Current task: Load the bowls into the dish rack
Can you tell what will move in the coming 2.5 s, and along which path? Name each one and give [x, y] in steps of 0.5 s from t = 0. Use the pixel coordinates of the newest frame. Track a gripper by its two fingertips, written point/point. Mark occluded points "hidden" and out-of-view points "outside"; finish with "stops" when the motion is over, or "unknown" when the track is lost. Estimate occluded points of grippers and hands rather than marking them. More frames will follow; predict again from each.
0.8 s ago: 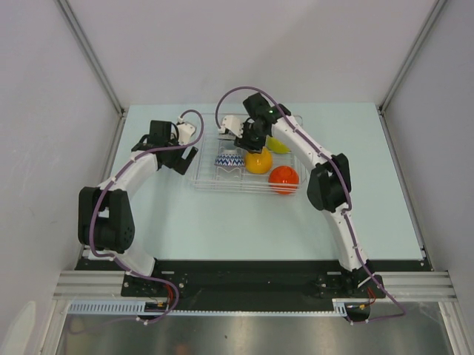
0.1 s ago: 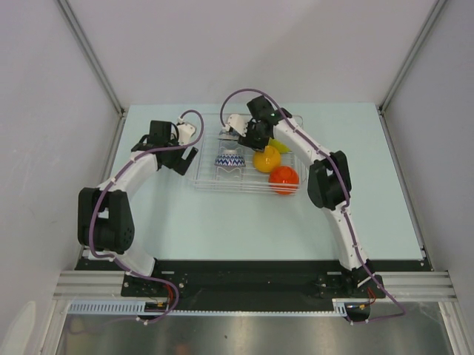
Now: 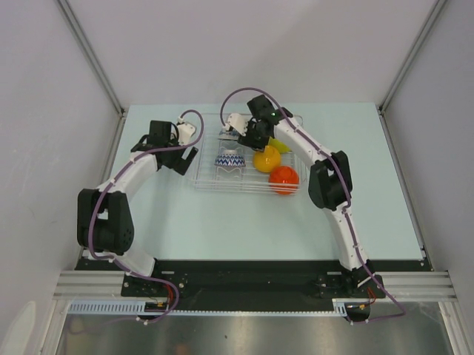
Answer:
robot's left gripper: [166, 155]/[187, 167] [151, 139]/[174, 150] [146, 152]/[171, 164] [142, 175]/[168, 186] stops
robot's right gripper: [254, 150]/[256, 141] [275, 118]/[291, 100] [329, 157]/[350, 146] [330, 189]/[352, 177] [329, 187]/[351, 176] [328, 185]/[350, 173]

